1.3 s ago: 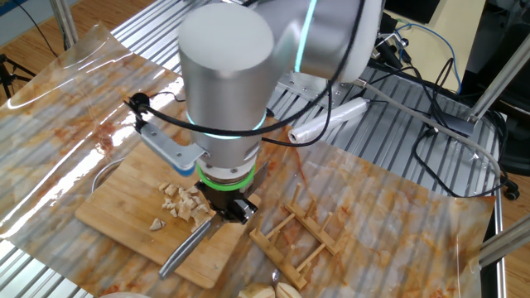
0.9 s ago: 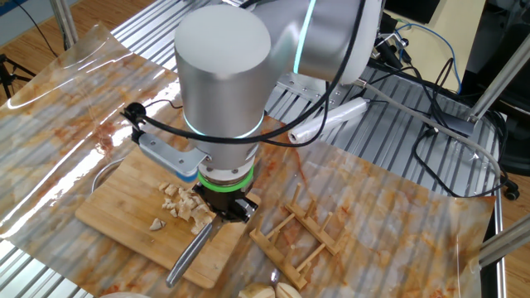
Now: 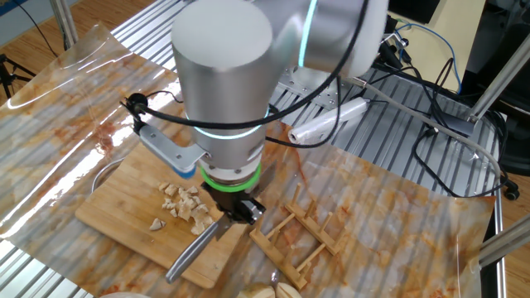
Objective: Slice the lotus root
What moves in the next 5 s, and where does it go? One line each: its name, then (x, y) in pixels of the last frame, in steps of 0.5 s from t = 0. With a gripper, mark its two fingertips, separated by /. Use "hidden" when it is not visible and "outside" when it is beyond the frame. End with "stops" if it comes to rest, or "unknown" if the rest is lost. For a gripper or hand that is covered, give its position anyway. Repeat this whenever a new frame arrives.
steel cleaver: (227, 217) (245, 216) (264, 215) (272, 214) (276, 214) (276, 215) (276, 218) (274, 221) stops
gripper: (234, 220)/(234, 220) (253, 220)/(252, 220) (269, 216)/(269, 216) (276, 216)/(276, 215) (282, 220)/(282, 220) (281, 225)/(280, 225) (279, 229)/(279, 229) (279, 230)/(278, 230) (282, 232)/(277, 227) (293, 228)/(276, 210) (293, 213)/(274, 195)

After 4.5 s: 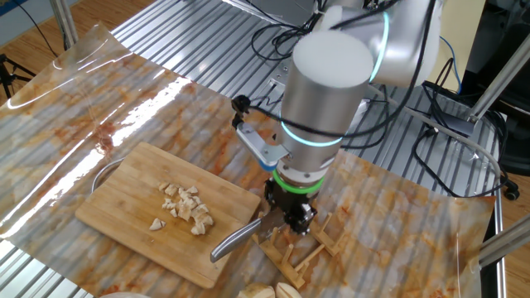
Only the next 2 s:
gripper: (291, 228)/(277, 212) (294, 214)/(275, 196) (270, 202)/(258, 191) (236, 206)/(236, 205) (223, 211)/(223, 211)

